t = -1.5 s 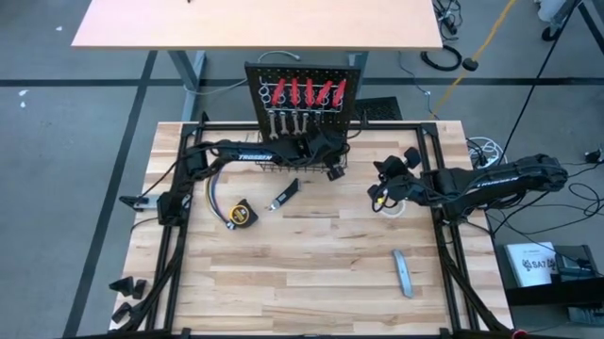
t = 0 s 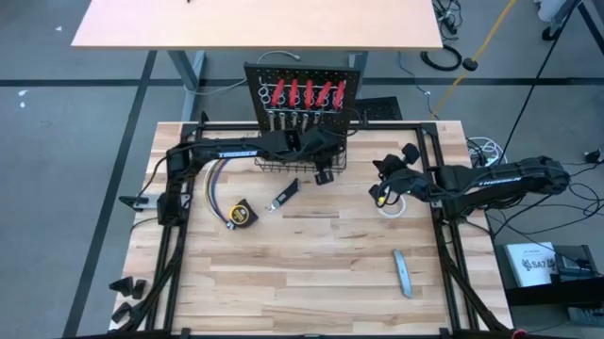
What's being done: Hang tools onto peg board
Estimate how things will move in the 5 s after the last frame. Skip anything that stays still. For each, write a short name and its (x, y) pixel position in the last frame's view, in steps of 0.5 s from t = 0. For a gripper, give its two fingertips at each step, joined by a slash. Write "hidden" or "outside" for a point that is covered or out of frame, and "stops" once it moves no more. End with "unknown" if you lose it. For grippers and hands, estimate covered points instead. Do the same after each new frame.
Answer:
robot's left gripper: (331, 153)/(333, 159) (309, 182)/(310, 189) (284, 187)/(284, 194) (280, 180)/(280, 188) (279, 181)/(279, 189) (279, 181)/(279, 189) (279, 181)/(279, 189) (278, 183)/(278, 190) (277, 181)/(277, 188) (273, 171)/(273, 178) (273, 165)/(274, 172)
robot's right gripper: (373, 162)/(373, 162) (369, 161)/(369, 161) (342, 160)/(342, 160) (328, 151)/(328, 151) (327, 150)/(327, 150) (328, 156)/(328, 156) (328, 160)/(328, 160) (324, 154)/(324, 154) (327, 150)/(327, 150) (332, 150)/(332, 150) (351, 155)/(351, 155)

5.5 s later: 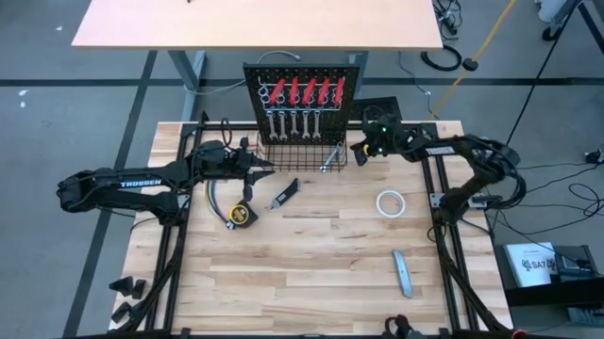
robot's left gripper: (275, 165)/(276, 172) (275, 166)/(276, 172) (276, 166)/(276, 173) (276, 166)/(276, 173) (276, 166)/(276, 173) (275, 167)/(276, 174) (275, 167)/(276, 174) (275, 167)/(276, 174) (275, 167)/(276, 173) (286, 165)/(287, 172) (317, 158)/(320, 163)
robot's right gripper: (350, 147)/(350, 147) (344, 146)/(344, 146) (340, 143)/(340, 143) (337, 145)/(337, 145) (335, 150)/(335, 150) (337, 147)/(337, 147) (344, 158)/(344, 158) (338, 152)/(338, 152) (333, 153)/(333, 153) stops

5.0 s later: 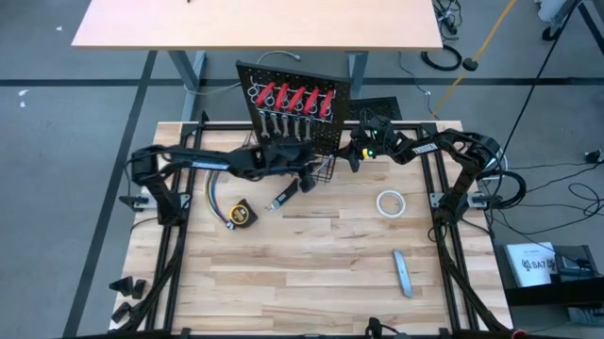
robot's right gripper: (332, 153)/(332, 153) (332, 154)/(332, 154) (331, 154)/(331, 154) (330, 153)/(330, 153) (332, 150)/(332, 150) (338, 155)/(338, 155) (336, 152)/(336, 152) (338, 162)/(338, 161) (334, 167)/(334, 157) (330, 167)/(332, 157) (328, 165)/(329, 156)

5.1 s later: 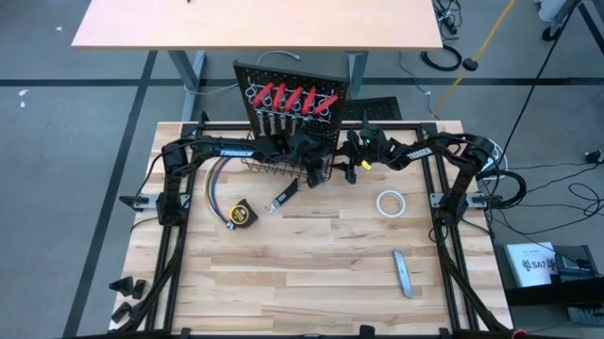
robot's left gripper: (322, 163)/(324, 168) (322, 161)/(324, 166) (324, 157)/(327, 162) (323, 158)/(325, 164) (326, 161)/(328, 167) (322, 156)/(324, 162) (319, 149)/(321, 154) (318, 148)/(322, 152) (319, 151)/(323, 154) (322, 159)/(326, 162) (322, 159)/(325, 163)

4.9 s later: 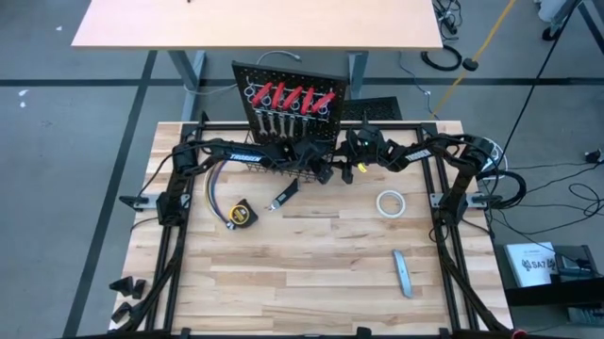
robot's left gripper: (321, 159)/(325, 163) (323, 161)/(324, 161) (324, 156)/(325, 157) (329, 151)/(330, 152) (335, 150)/(335, 150) (336, 164)/(337, 165) (339, 160)/(340, 160) stops
robot's right gripper: (325, 163)/(326, 156) (325, 162)/(327, 154) (329, 158)/(332, 150) (331, 160)/(334, 152) (333, 158)/(336, 151) (333, 159)/(336, 151) (333, 158)/(336, 150) (343, 153)/(347, 145) (357, 162)/(356, 152) (347, 162)/(345, 151) (343, 158)/(343, 153)

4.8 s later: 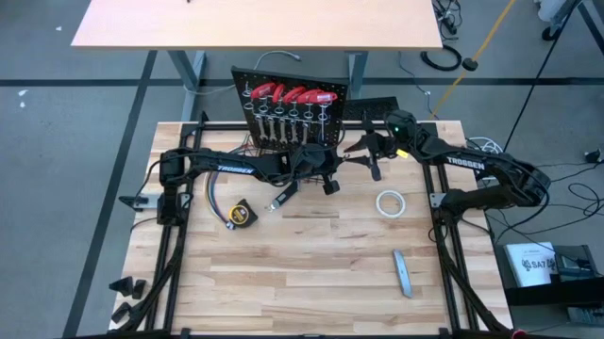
silver wrench: (336, 162) (336, 162) (335, 160) (335, 159) (334, 157) (334, 154) (334, 152) (334, 152) (334, 152) (332, 147) (339, 155)
robot's left gripper: (342, 159)/(343, 160) (342, 160)/(342, 160) (329, 160)/(332, 166) (319, 170)/(321, 175) (311, 175)/(312, 181) (313, 173)/(314, 179) (312, 165)/(313, 172) (306, 165)/(306, 172) (295, 201)/(293, 207) (287, 199)/(286, 207) (272, 200)/(272, 208)
robot's right gripper: (344, 159)/(343, 152) (343, 158)/(343, 157) (344, 154)/(344, 154) (344, 152)/(344, 151) (344, 152)/(344, 151) (344, 147)/(344, 147) (344, 147)/(344, 146) (344, 147)/(344, 146) (344, 146)/(344, 146) (343, 145)/(343, 144) (349, 143)/(349, 142)

